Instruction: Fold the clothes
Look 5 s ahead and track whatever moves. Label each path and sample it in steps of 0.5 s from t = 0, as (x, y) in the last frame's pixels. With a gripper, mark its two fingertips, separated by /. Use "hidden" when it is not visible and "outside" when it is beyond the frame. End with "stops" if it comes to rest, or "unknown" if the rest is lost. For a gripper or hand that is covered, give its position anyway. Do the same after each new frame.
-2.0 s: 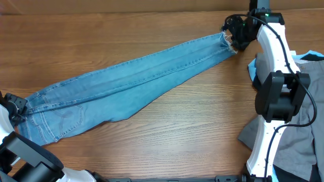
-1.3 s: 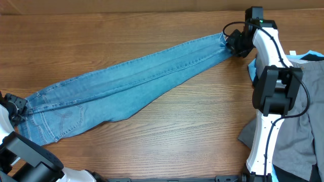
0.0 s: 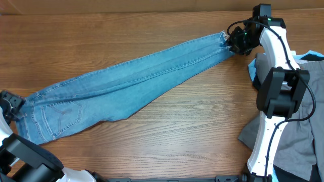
blue denim jeans: (117, 90) (117, 90) (117, 90) (117, 90) (116, 90) (115, 89) (115, 89) (115, 89) (115, 89) (115, 89) (110, 89)
robot's left gripper: (10, 119)/(19, 106) (26, 113)/(27, 112) (29, 113)/(30, 111) (28, 114)/(31, 111) stops
robot's right gripper: (225, 45)/(230, 49) (221, 47)/(225, 51) (218, 40)/(218, 40) (221, 44)/(223, 47) (220, 49)/(226, 54) (220, 46)/(224, 50) (222, 44)/(227, 48) (222, 44)/(224, 46) (214, 52)/(218, 55) (191, 63)/(195, 66) (176, 63)/(180, 65)

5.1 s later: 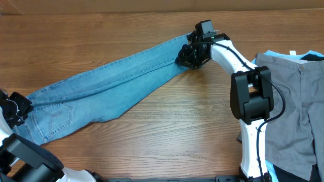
robot's left gripper: (28, 115)/(32, 109) (28, 115)/(33, 108) (27, 114)/(33, 108) (27, 115)/(33, 107) (27, 115)/(33, 107) (28, 115)/(34, 107) (36, 108)/(40, 103) (59, 94)/(59, 94) (87, 90)/(87, 90) (103, 87)/(103, 87) (89, 72)/(90, 71)
robot's right gripper: (177, 61)/(179, 62) (177, 62)/(181, 64) (173, 65)/(175, 66) (171, 67)/(172, 67) (167, 56)/(171, 57) (164, 43)/(169, 46) (194, 45)/(198, 48) (165, 41)/(166, 41) (183, 42)/(184, 43) (194, 40)/(196, 40) (189, 57)/(191, 58)

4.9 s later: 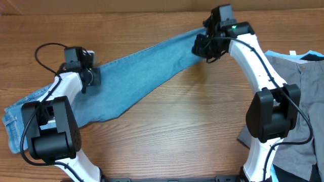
blue denim jeans: (108, 89) (108, 89) (108, 89) (108, 89) (112, 90) (134, 93) (160, 91) (143, 93) (131, 94) (128, 95) (127, 95)
robot's left gripper: (92, 76)/(92, 76) (86, 81)/(87, 81) (79, 84)/(84, 82) (72, 96)/(76, 94) (71, 96)/(75, 94) (71, 95)/(75, 93) (71, 94)/(75, 92) (41, 68)/(53, 63) (22, 61)/(40, 54) (24, 60)/(41, 54) (21, 61)/(44, 53)
robot's right gripper: (192, 53)/(194, 54) (200, 53)/(211, 56) (218, 49)/(229, 54) (214, 44)/(225, 49) (213, 48)/(213, 48) (256, 50)/(256, 51) (246, 41)/(246, 41) (159, 52)/(159, 52) (105, 84)/(105, 84) (88, 93)/(91, 91) (100, 110)/(111, 102)

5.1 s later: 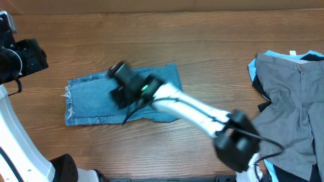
blue denim jeans: (127, 96) (127, 96) (128, 96) (130, 96) (131, 98) (131, 100) (130, 101) (130, 101) (130, 101) (143, 98) (151, 97)
robot's left gripper: (26, 62)/(45, 55) (83, 82)/(83, 82) (90, 101)/(93, 99) (96, 86)/(101, 84) (121, 109)/(122, 109) (108, 119)/(110, 117) (95, 113)/(99, 111) (86, 113)/(95, 106) (75, 112)/(85, 105) (69, 102)/(83, 91) (84, 111)/(97, 102)
robot's right gripper: (116, 99)/(127, 92) (169, 88)/(173, 88) (178, 113)/(179, 113) (177, 90)/(178, 91) (148, 106)/(149, 106) (169, 118)/(169, 118) (178, 96)/(178, 96) (160, 93)/(161, 93) (174, 101)/(175, 101) (195, 93)/(195, 93) (192, 93)/(192, 93)

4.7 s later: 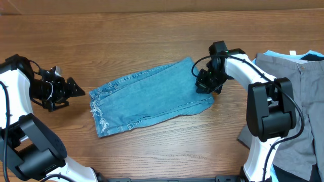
blue denim jeans: (151, 97) (151, 97) (151, 97) (151, 97) (146, 102) (139, 99) (132, 88) (131, 79) (138, 73) stops
robot's left gripper: (70, 104)/(85, 93) (89, 115)/(105, 107) (91, 117)/(105, 111) (101, 115)/(107, 112) (105, 123)/(106, 123) (61, 85)/(62, 85) (86, 71)/(87, 71) (108, 67)/(109, 67) (126, 58)/(127, 58) (142, 62)/(149, 60) (128, 68)/(143, 63)
robot's right gripper: (198, 93)/(198, 93) (181, 94)/(181, 94) (167, 105)/(168, 105) (167, 105)/(167, 105) (169, 108)/(169, 108) (175, 92)/(175, 92) (181, 92)/(181, 92) (183, 89)/(183, 89) stops

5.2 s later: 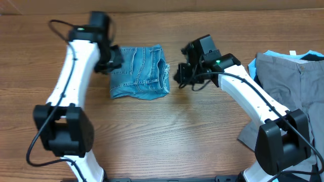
blue denim jeans: (140, 72) (140, 72) (139, 72) (144, 75) (144, 75) (145, 76) (141, 73) (100, 48) (81, 45) (74, 43) (76, 41)
robot's left gripper: (112, 69)/(116, 68) (115, 86)/(118, 86) (114, 95)/(117, 95) (108, 70)/(117, 68) (109, 81)/(127, 76) (124, 79)/(136, 75) (135, 81)/(135, 81) (71, 53)/(71, 51) (61, 62)/(61, 48) (75, 62)/(76, 43) (48, 64)/(65, 47)
robot's right gripper: (172, 76)/(173, 76) (152, 77)/(152, 76) (161, 91)/(161, 91) (164, 62)/(164, 62) (167, 83)/(167, 83) (167, 84)/(167, 84) (174, 90)/(174, 90) (188, 75)/(188, 75) (193, 82)/(193, 82) (194, 85)/(194, 85) (201, 77)/(203, 77)

